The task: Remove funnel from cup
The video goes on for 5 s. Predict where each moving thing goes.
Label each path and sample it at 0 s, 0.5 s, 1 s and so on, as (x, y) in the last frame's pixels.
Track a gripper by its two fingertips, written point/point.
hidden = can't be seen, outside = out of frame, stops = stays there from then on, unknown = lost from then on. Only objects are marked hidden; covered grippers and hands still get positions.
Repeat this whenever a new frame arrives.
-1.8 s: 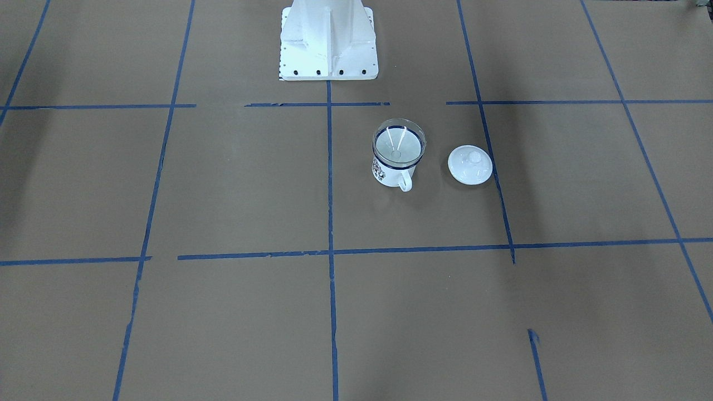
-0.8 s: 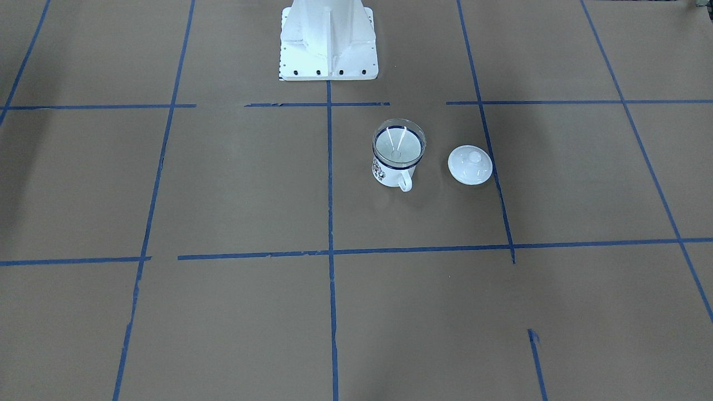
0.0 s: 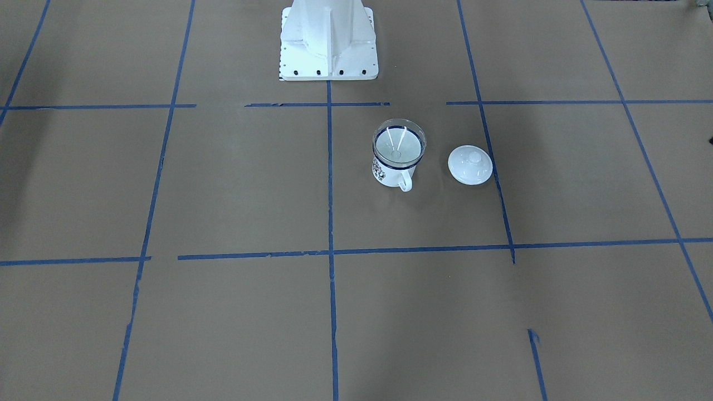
clear plastic funnel: (399, 146) (399, 146) (399, 146) (399, 146) (400, 148) (401, 150) (402, 150) (424, 160) (448, 171) (475, 234) (490, 289)
robot's left gripper: (707, 158)/(664, 148) (523, 153)/(485, 153) (423, 150)/(384, 159) (401, 154)/(365, 164) (390, 153)/(365, 159) (382, 154)/(370, 157) (379, 148)/(378, 148) (387, 126)/(385, 126) (428, 149)/(427, 149) (468, 235)/(467, 236) (510, 321)/(510, 322)

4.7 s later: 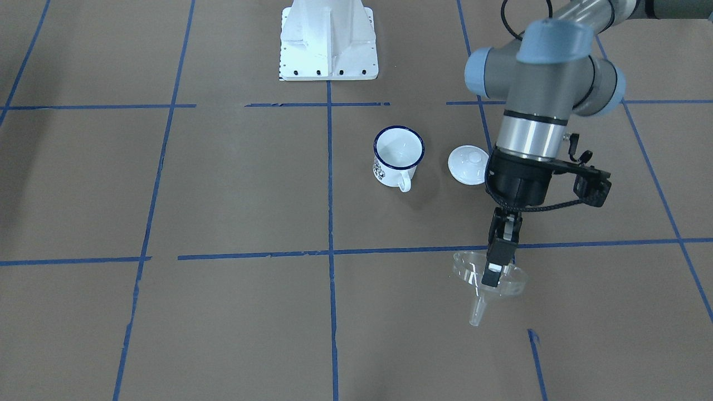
clear plastic funnel: (488, 281) (492, 297) (497, 313) (498, 323) stops
robot's left gripper: (489, 283)/(489, 284) (512, 330)/(512, 331) (503, 327)/(503, 328) (503, 323)/(502, 331) (503, 296)/(489, 313) (513, 236)/(480, 247) (541, 153)/(498, 155) (520, 129)/(481, 129) (495, 147)/(461, 148) (486, 150)/(454, 152) (481, 152)/(451, 153)

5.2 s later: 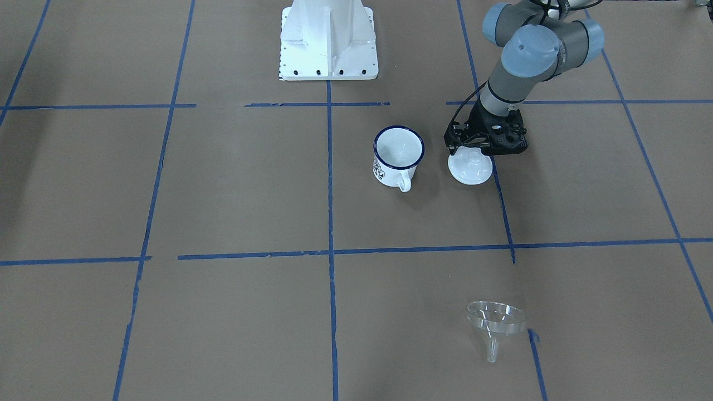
white round lid: (470, 165) (470, 165) (470, 165) (470, 165) (470, 165) (470, 165) (470, 165) (470, 165) (471, 161) (480, 155) (485, 143)
robot's left gripper: (482, 152)/(452, 154) (482, 155)/(457, 157) (485, 158)/(460, 160) (488, 160)/(464, 162) (486, 160)/(462, 162) (486, 160)/(462, 162) (487, 160)/(463, 162) (483, 161)/(465, 162) (480, 160)/(467, 161) (495, 151)/(481, 152) (496, 124)/(480, 126)

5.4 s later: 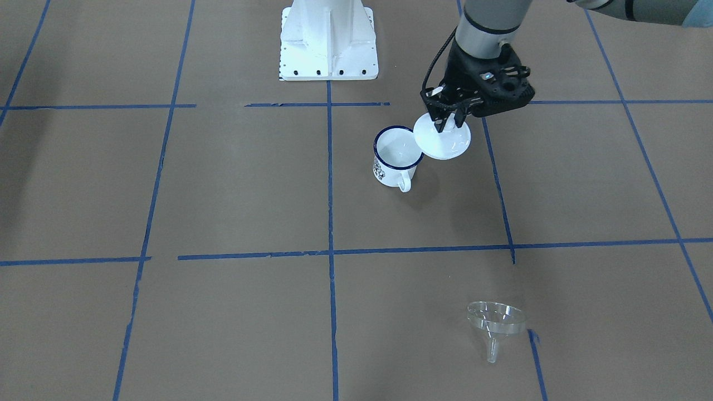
white round lid: (442, 135) (426, 138) (409, 142) (401, 144) stops
robot's left gripper: (449, 128)/(433, 132) (418, 141)/(403, 145) (411, 137)/(397, 142) (412, 137)/(398, 141) (412, 137)/(398, 141) (411, 137)/(397, 141) (410, 141)/(396, 145) (411, 143)/(395, 147) (432, 137)/(393, 147) (529, 142)/(483, 142) outside/(678, 145)

